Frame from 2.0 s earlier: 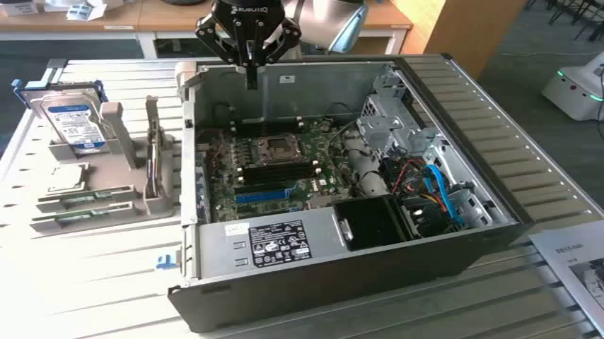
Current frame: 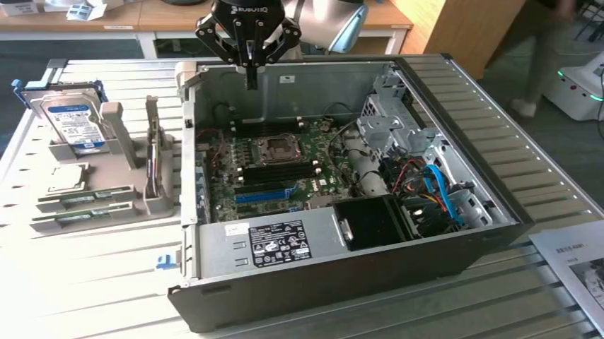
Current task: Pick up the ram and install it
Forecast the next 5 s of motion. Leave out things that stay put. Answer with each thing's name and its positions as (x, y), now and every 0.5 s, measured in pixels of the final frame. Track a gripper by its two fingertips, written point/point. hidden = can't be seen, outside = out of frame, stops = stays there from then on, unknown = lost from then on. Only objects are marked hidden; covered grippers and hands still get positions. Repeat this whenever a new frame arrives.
black two-finger gripper: (249, 89)/(255, 89) (243, 89)/(249, 89) (236, 90)/(242, 90) (230, 90)/(236, 90) (223, 90)/(228, 90) (217, 90)/(223, 90) (211, 91)/(217, 91) (204, 91)/(210, 91) (197, 92)/(203, 92) (189, 92)/(196, 92) (181, 93)/(188, 92)

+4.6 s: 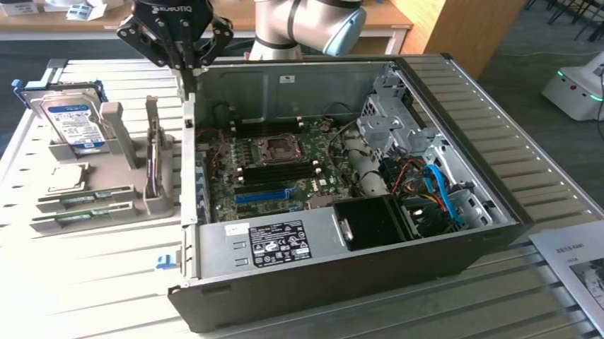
black two-finger gripper: (188, 92)/(194, 92) (179, 93)/(186, 93) (171, 93)/(177, 93) (162, 94)/(169, 93) (154, 94)/(160, 94) (146, 95)/(153, 94) (138, 95)/(145, 94) (131, 96)/(137, 95) (122, 96)/(129, 95) (114, 97)/(121, 96) (106, 98)/(113, 97)

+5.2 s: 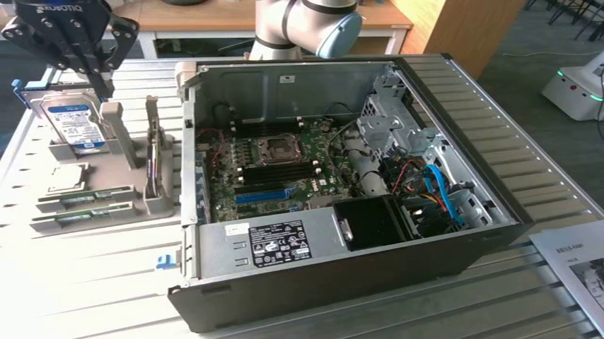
black two-finger gripper: (103, 98)/(109, 97) (94, 98)/(100, 97) (85, 99)/(91, 98) (76, 99)/(82, 98) (66, 100)/(73, 99) (57, 101)/(63, 100) (47, 101)/(54, 100) (39, 102)/(46, 101) (37, 102)/(44, 101) stops

